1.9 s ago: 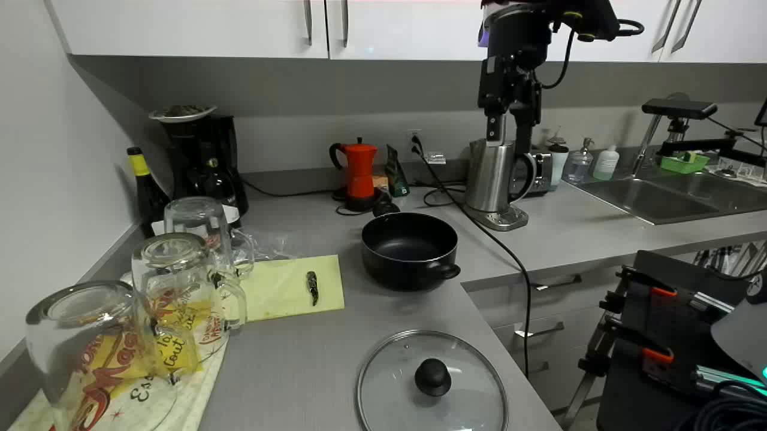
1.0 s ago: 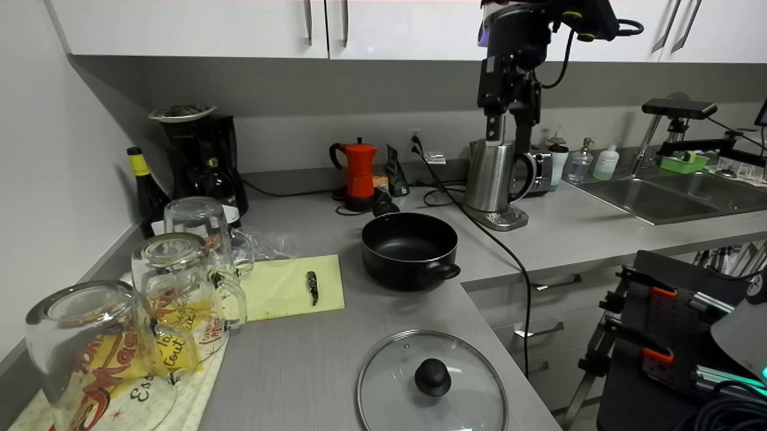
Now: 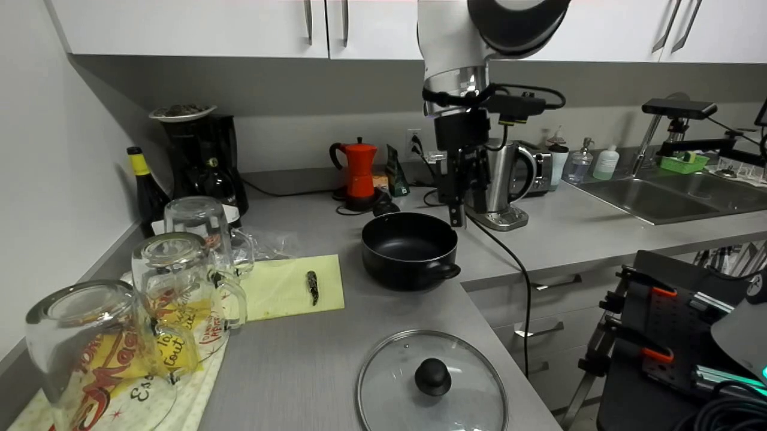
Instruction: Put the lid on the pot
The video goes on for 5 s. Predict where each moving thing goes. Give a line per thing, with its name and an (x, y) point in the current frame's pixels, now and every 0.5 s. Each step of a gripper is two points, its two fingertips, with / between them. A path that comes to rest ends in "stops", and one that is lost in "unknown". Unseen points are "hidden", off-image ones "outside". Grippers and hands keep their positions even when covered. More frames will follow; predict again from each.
glass lid with black knob: (433, 394) (433, 394) (433, 394) (433, 394) (433, 394) (433, 394) (433, 394) (432, 392) (431, 391) (423, 381) (419, 351)
gripper: (481, 212)/(461, 228) (453, 245)/(436, 268) (441, 282)/(429, 313) (436, 314)/(428, 352) (431, 335)/(427, 377) (430, 344)/(428, 388) (432, 348)/(430, 392) (433, 359)/(432, 386) (431, 360)/(431, 383) (423, 351)/(422, 376) (421, 315)/(420, 339)

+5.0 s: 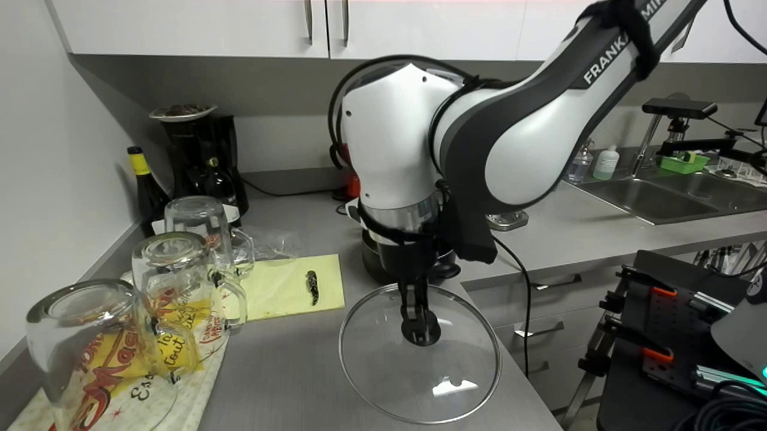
glass lid with black knob: (419, 351) (412, 290) (411, 233) (412, 203) (410, 195) (407, 203) (407, 209) (407, 217) (406, 225) stops
gripper: (421, 315)/(420, 339) (416, 259)/(412, 278) (418, 210)/(410, 222) (421, 180)/(411, 189) (419, 175)/(407, 182) (416, 186)/(404, 192) (417, 194)/(405, 200) (415, 201)/(403, 207) (414, 209)/(402, 215) (413, 213)/(402, 219) (413, 215)/(402, 221)

